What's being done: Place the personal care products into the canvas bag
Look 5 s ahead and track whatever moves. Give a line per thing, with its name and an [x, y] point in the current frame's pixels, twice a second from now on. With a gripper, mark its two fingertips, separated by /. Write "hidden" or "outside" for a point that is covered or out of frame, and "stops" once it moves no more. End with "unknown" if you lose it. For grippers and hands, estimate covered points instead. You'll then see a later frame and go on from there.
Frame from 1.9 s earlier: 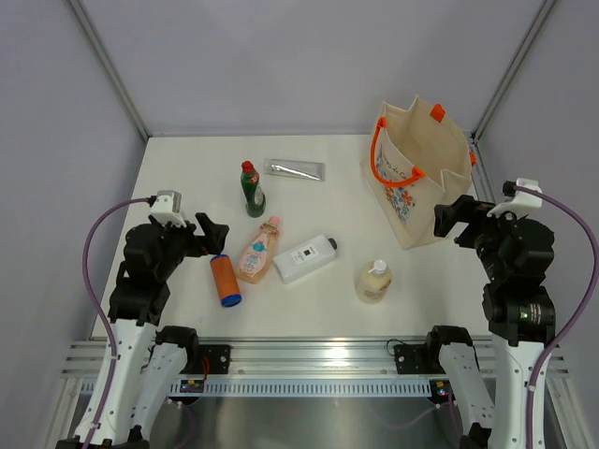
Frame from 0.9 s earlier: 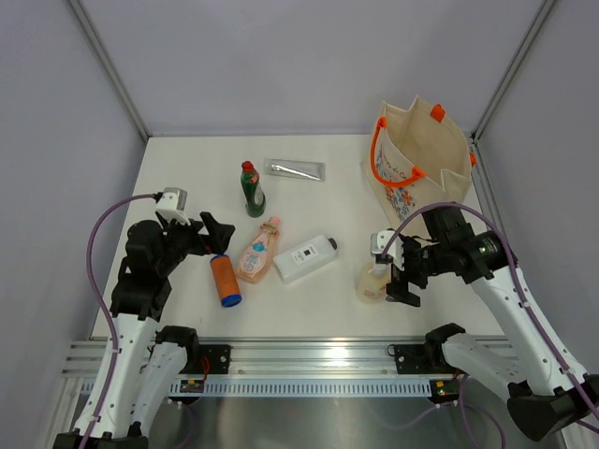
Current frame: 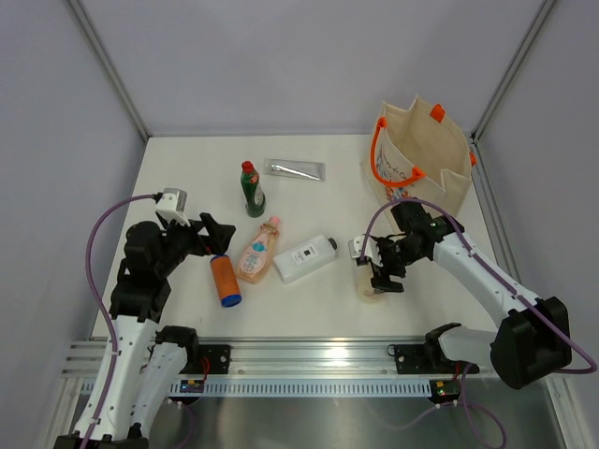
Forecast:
cream pump bottle: [371, 279] [374, 271] [373, 236] [412, 151] hidden hidden hidden hidden hidden hidden hidden
green bottle with red cap: [253, 191] [253, 191] [253, 191] [253, 191] [253, 191] [253, 191] [253, 191] [253, 191] [256, 192] [307, 189] [330, 220]
robot's left gripper: [204, 222]/[234, 226] [205, 222]/[234, 226] [205, 222]/[234, 226] [205, 222]/[234, 226] [206, 222]/[235, 226] [237, 219]/[266, 222] [236, 217]/[267, 215] [236, 189]/[259, 188] [250, 188]/[262, 189] [301, 179]/[308, 185] [328, 205]/[331, 210]
robot's right gripper: [375, 291]/[368, 263] [375, 284]/[375, 255] [369, 243]/[382, 215] [401, 146]/[428, 127] [425, 144]/[451, 134] [418, 168]/[442, 160] [415, 155]/[443, 145] [411, 167]/[437, 147] [392, 226]/[410, 202] [355, 236]/[363, 210] [338, 230]/[346, 210]

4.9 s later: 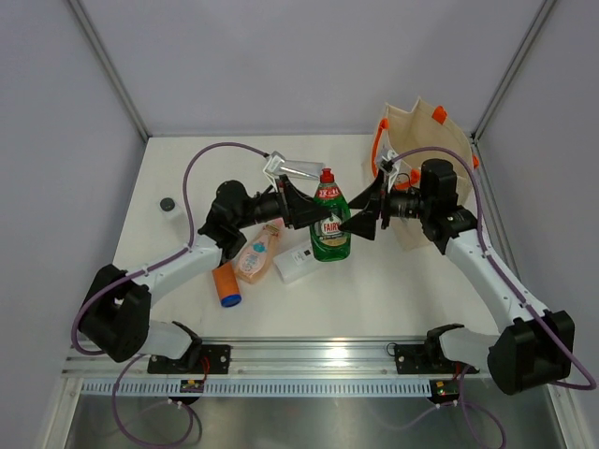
green bottle with red cap: [329, 220] [336, 220] [343, 226] [388, 181] [423, 148] [423, 160] hidden hidden hidden hidden hidden
peach bottle with pink cap: [258, 253] [258, 253] [258, 253] [258, 253] [258, 253] [258, 253] [258, 253] [258, 253] [269, 240] [297, 213] [323, 210]
robot's left gripper: [327, 205]/[331, 210] [334, 204]/[337, 208] [340, 200]/[344, 208] [286, 172]/[309, 187] [245, 215]/[274, 227] [239, 235]/[270, 240] [239, 241]/[270, 249] [250, 240]/[278, 250] [255, 241]/[278, 249] [291, 200]/[310, 196] [322, 203]/[337, 193]
robot's right gripper: [340, 227]/[348, 206] [332, 234]/[335, 218] [337, 231]/[338, 223] [375, 201]/[379, 193] [432, 120]/[445, 117] [418, 161]/[436, 156] [419, 148]/[447, 137] [400, 214]/[421, 186] [386, 245]/[399, 219] [344, 249]/[358, 227] [326, 228]/[348, 206]

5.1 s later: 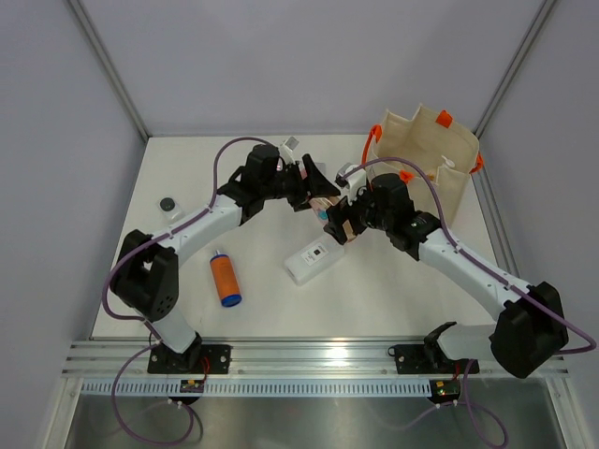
peach bottle with pink cap: [329, 210] [331, 205] [379, 182] [439, 123] hidden hidden hidden hidden hidden hidden hidden
orange and blue bottle: [225, 279] [225, 279] [225, 279] [225, 279] [225, 279] [225, 279] [243, 272] [322, 233] [350, 220] [382, 170] [427, 119]
robot's left gripper: [325, 201]/[339, 191] [329, 193]/[344, 179] [281, 140]/[307, 132] [223, 226]/[253, 220] [201, 271]/[231, 255] [209, 285]/[236, 271] [241, 276]/[257, 271] [329, 234]/[338, 238] [357, 221]/[364, 225] [328, 197]/[346, 210] [299, 219]/[322, 237]
robot's right gripper: [325, 228]/[346, 207] [331, 226]/[342, 212] [378, 210]/[391, 196] [427, 141]/[445, 136] [410, 168]/[436, 160] [415, 167]/[444, 140] [376, 254]/[386, 228] [347, 212]/[361, 209] [341, 202]/[351, 203] [366, 160]/[380, 155] [414, 108]/[436, 106]

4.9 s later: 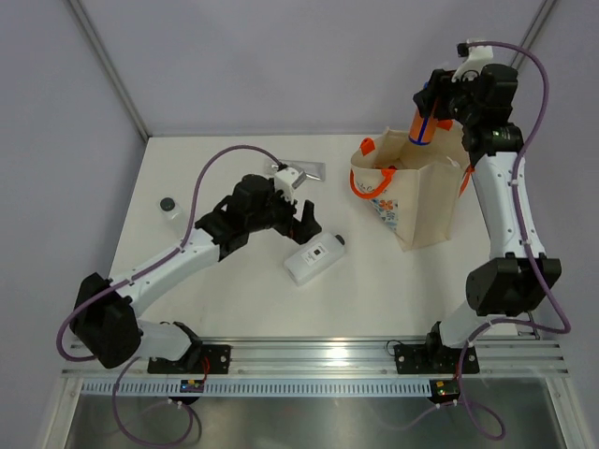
orange and blue bottle: [429, 111] [415, 172] [392, 174] [393, 170] [393, 170] [393, 170] hidden [390, 172] [391, 171] [391, 170] [384, 171]
white labelled bottle with black cap: [314, 258] [314, 258] [313, 258] [311, 259] [332, 241] [342, 235] [355, 208] [408, 152] [440, 125] [451, 123] [417, 154]
robot's left gripper: [298, 212]/[322, 229] [308, 236]/[329, 259] [307, 250]/[322, 268] [304, 251]/[324, 265] [326, 236]/[346, 247] [332, 229]/[351, 240] [313, 199]/[337, 218] [288, 197]/[316, 198] [282, 188]/[303, 168] [279, 195]/[295, 171] [280, 184]/[294, 160]
robot's right gripper: [415, 97]/[437, 95] [409, 151]/[438, 145] [403, 176]/[427, 155] [384, 217]/[401, 204] [353, 203]/[374, 208] [340, 210]/[352, 213] [353, 182]/[365, 180] [433, 103]/[451, 104] [436, 112]/[453, 114] [455, 101]/[473, 104] [426, 141]/[456, 130]

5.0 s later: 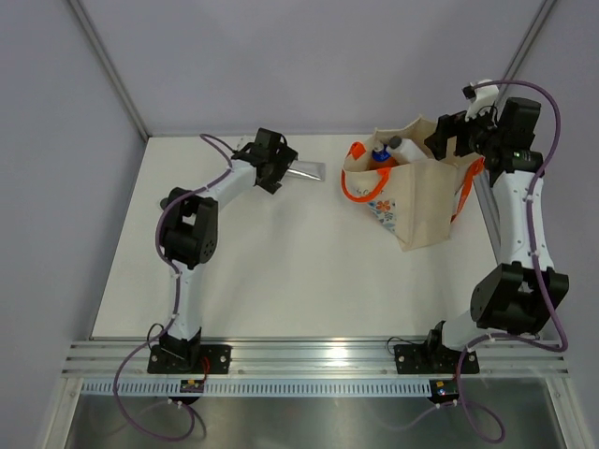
silver tube: [295, 169] [295, 169] [298, 167] [293, 197] [293, 222] [298, 222] [313, 215] [376, 146] hidden hidden hidden
robot's left gripper: [279, 184]/[293, 159] [275, 178]/[286, 155] [277, 168]/[282, 157] [284, 180]/[285, 179] [285, 206]/[286, 206] [293, 202]/[293, 201] [286, 197]/[297, 189] [215, 188]/[247, 187] [185, 231]/[220, 224] [169, 240]/[203, 228] [161, 225]/[191, 211]
robot's right gripper: [427, 141]/[456, 129] [415, 169]/[443, 151] [406, 190]/[432, 174] [378, 234]/[392, 208] [307, 245]/[323, 230] [283, 231]/[298, 225] [293, 236]/[296, 233] [388, 132]/[395, 126] [407, 143]/[413, 136] [409, 153]/[426, 125] [414, 144]/[435, 112]

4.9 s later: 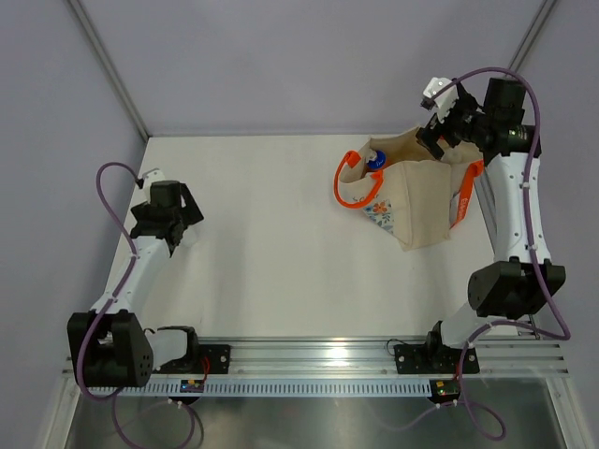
translucent white bottle with dark cap: [178, 223] [176, 219] [235, 216] [287, 241] [298, 244] [326, 225] [411, 117] [412, 128] [417, 137] [412, 162] [412, 166]
robot's left gripper: [160, 228]/[190, 214] [165, 208]/[178, 202] [228, 201]/[238, 198] [283, 222]/[287, 231] [294, 224]/[297, 233] [263, 177]/[283, 201] [233, 208]/[260, 223] [228, 214]/[256, 228] [230, 216]/[258, 229] stops
robot's right gripper: [418, 141]/[439, 110] [386, 198]/[399, 167] [346, 246]/[346, 217] [307, 243]/[305, 218] [297, 263]/[293, 252] [323, 247]/[323, 234] [405, 129]/[416, 114] [404, 155]/[411, 140] [423, 146]/[427, 129] [428, 177]/[430, 153] [426, 138]/[457, 117]

